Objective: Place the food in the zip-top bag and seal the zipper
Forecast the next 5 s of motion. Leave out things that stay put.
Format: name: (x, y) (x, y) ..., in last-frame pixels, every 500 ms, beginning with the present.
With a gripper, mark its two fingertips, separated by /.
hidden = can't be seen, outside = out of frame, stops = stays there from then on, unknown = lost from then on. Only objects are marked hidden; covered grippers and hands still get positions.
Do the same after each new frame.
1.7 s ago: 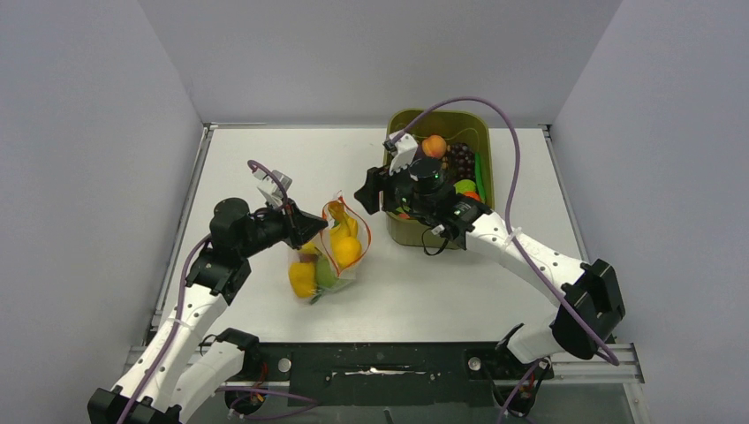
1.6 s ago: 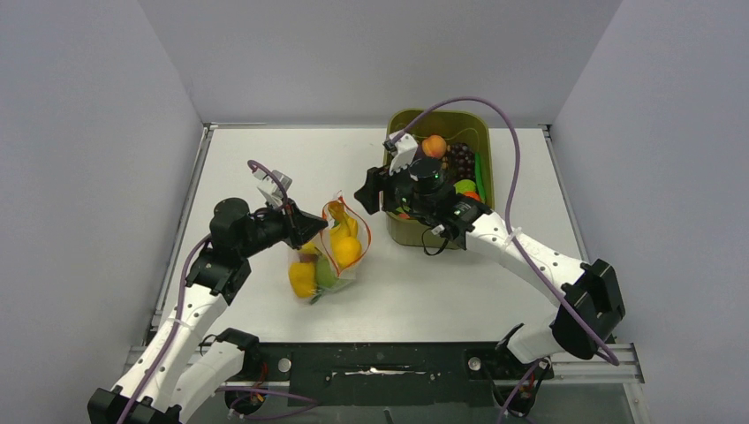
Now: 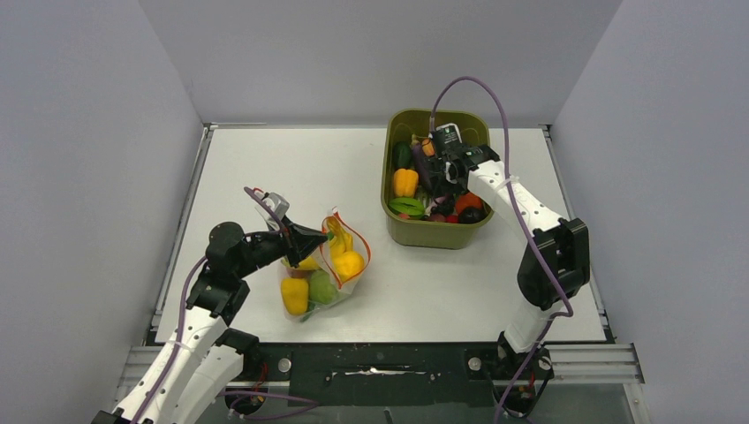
dark round plum: (470, 214) (470, 214) (470, 214) (470, 214) (470, 214) (470, 214) (470, 214) (470, 214) (469, 214) (463, 209) (455, 203)
robot's right gripper: (447, 191)/(467, 185) (451, 205)/(479, 197) (459, 207)/(476, 203) (460, 194)/(472, 191) (455, 200)/(481, 193) (459, 203)/(478, 198) (457, 192)/(469, 189) (453, 199)/(478, 193) (457, 215)/(484, 210) (449, 207)/(469, 203) (446, 191)/(466, 187)

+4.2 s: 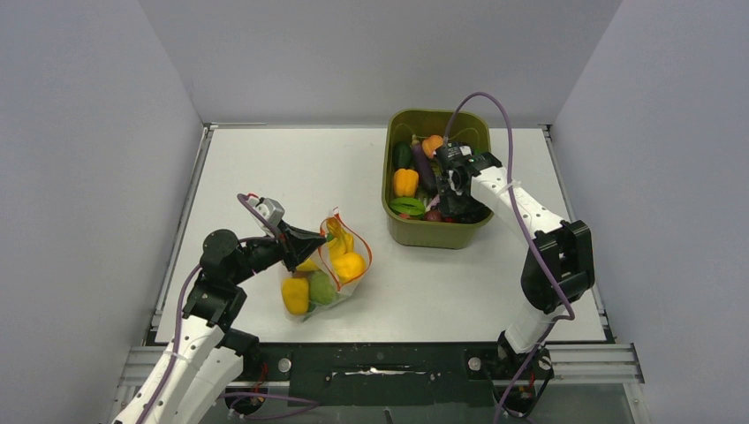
clear zip-top bag with red zipper: (325, 267) (325, 267) (328, 263) (336, 252) (338, 251) (335, 253) (334, 257) stops
dark round plum: (468, 213) (458, 206) (448, 202) (431, 202) (401, 211) (364, 228) (350, 237) (353, 239) (352, 237) (346, 241) (345, 247)
robot's left gripper: (325, 236)/(325, 236) (325, 236)/(325, 236) (327, 234)/(327, 234) (332, 222)/(332, 222) (331, 223)/(331, 223) stops
robot's right gripper: (457, 216)/(476, 212) (445, 201)/(465, 197) (446, 179)/(467, 177) (419, 192)/(438, 187) (375, 210)/(390, 203) (345, 224)/(359, 218) (337, 234)/(354, 228) (343, 234)/(363, 226) (350, 231)/(361, 226) (345, 233)/(350, 231) (341, 233)/(349, 230)

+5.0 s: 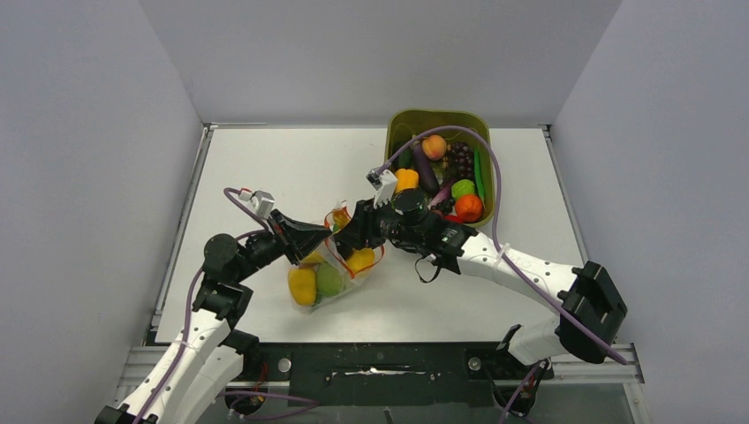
clear zip-top bag with red zipper: (334, 260) (337, 258) (336, 257) (343, 249) (319, 253) (339, 253) (353, 256) (361, 264) (374, 275) (402, 285) (396, 273)
dark round plum: (345, 247) hidden hidden hidden hidden hidden (346, 241) (346, 260) (358, 285) hidden hidden
robot's left gripper: (330, 229)/(330, 229) (329, 229)/(329, 229) (329, 230)/(329, 230) (328, 225)/(328, 225) (329, 220)/(329, 220) (324, 229)/(330, 240) (318, 240)/(324, 257) (317, 243)/(322, 253) (313, 243)/(321, 260) (330, 258)/(333, 275) (331, 257)/(335, 274)
robot's right gripper: (340, 235)/(347, 231) (368, 223)/(382, 218) (374, 239)/(386, 236) (354, 228)/(354, 228) (342, 226)/(342, 226) (355, 229)/(355, 229) (373, 244)/(373, 244) (383, 242)/(383, 242) (394, 248)/(394, 248) (393, 246)/(393, 246) (385, 225)/(385, 225)

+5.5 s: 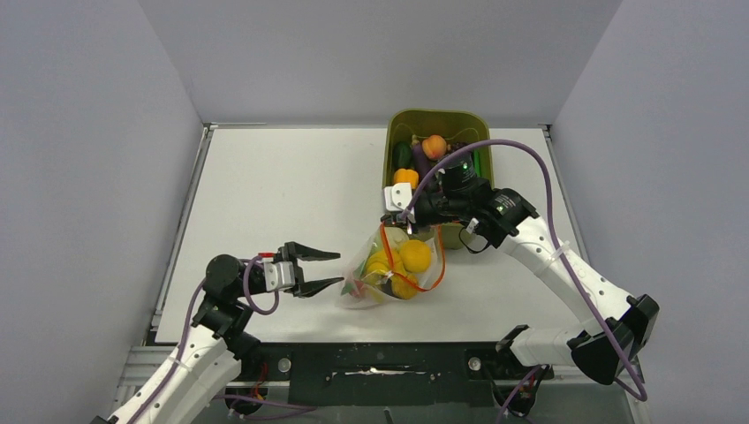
clear zip-top bag with red zipper: (393, 267) (381, 258) (383, 257) (383, 256) (383, 253) (380, 256) (380, 255) (379, 254) (380, 254) (379, 253) (385, 264)
robot's left gripper: (342, 257)/(345, 274) (363, 264)/(365, 277) (365, 261)/(366, 268) (366, 265)/(366, 265) (361, 258)/(361, 258) (360, 256)/(360, 256) (360, 255)/(360, 255) (352, 253)/(354, 256) (347, 258)/(349, 261) (348, 262)/(349, 264) (346, 253)/(351, 262)
robot's right gripper: (380, 221)/(380, 221) (379, 219)/(379, 219) (379, 216)/(379, 216) (380, 215)/(380, 215) (383, 229)/(383, 208) (367, 254)/(365, 231) (362, 260)/(361, 248) (362, 252)/(362, 250) (374, 236)/(374, 234) (378, 226)/(379, 224) (378, 222)/(378, 220)

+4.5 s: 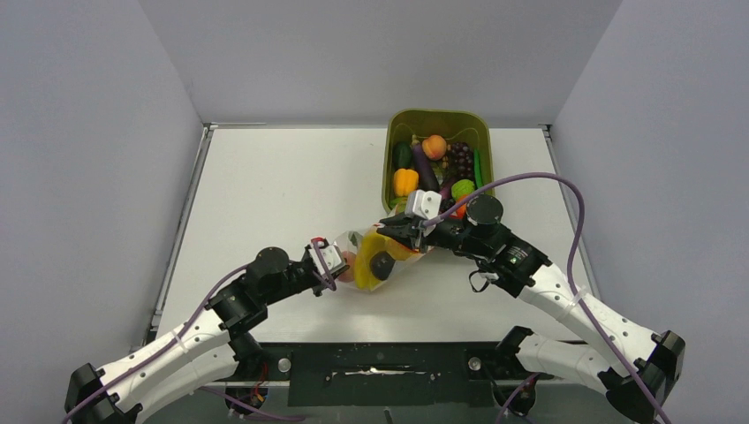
clear zip-top bag with red zipper: (379, 253) (385, 264) (387, 271) (385, 276) (384, 276) (382, 275) stops
dark round plum: (382, 266) (376, 275) (374, 281) stops
robot's left gripper: (348, 262)/(349, 264) (346, 249)/(353, 259) (354, 228)/(363, 248) (364, 237)/(368, 249) (366, 244)/(366, 244) (361, 246)/(361, 246) (357, 246)/(357, 246) (361, 240)/(364, 248) (366, 237)/(370, 246) (370, 242)/(370, 242) (363, 243)/(363, 243)
robot's right gripper: (379, 225)/(379, 223) (377, 223)/(378, 221) (369, 235)/(369, 233) (366, 240)/(366, 238) (366, 242)/(365, 240) (367, 243)/(367, 241) (374, 242)/(374, 240) (375, 239)/(375, 238) (373, 243)/(373, 241) stops

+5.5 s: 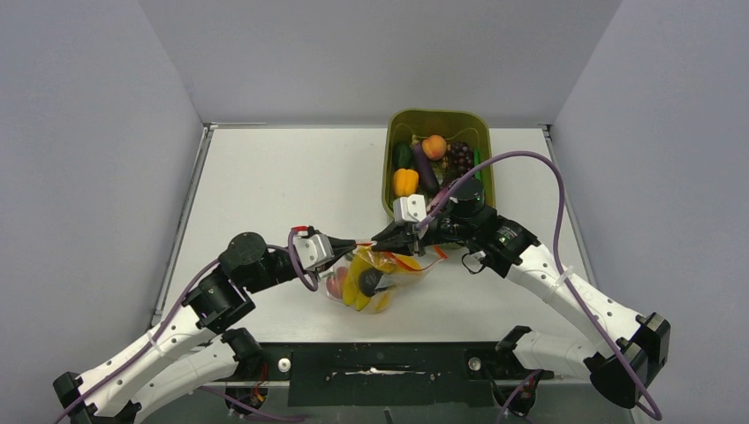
dark round plum: (370, 281) (373, 278) (376, 274) (373, 276) (373, 274) (383, 267) (383, 270) (380, 272) (377, 273) stops
robot's left gripper: (355, 242)/(355, 242) (344, 233)/(344, 233) (351, 225)/(359, 244) (371, 242)/(371, 242) (360, 233)/(360, 233) (346, 222)/(346, 222) (352, 220)/(359, 239) (363, 225)/(366, 232) (366, 229)/(370, 240) (369, 236)/(369, 236) (363, 234)/(363, 234)
robot's right gripper: (373, 243)/(373, 241) (388, 237)/(388, 235) (381, 236)/(381, 234) (372, 240)/(371, 238) (372, 235)/(372, 233) (390, 232)/(390, 230) (387, 234)/(387, 232) (375, 239)/(375, 237) stops

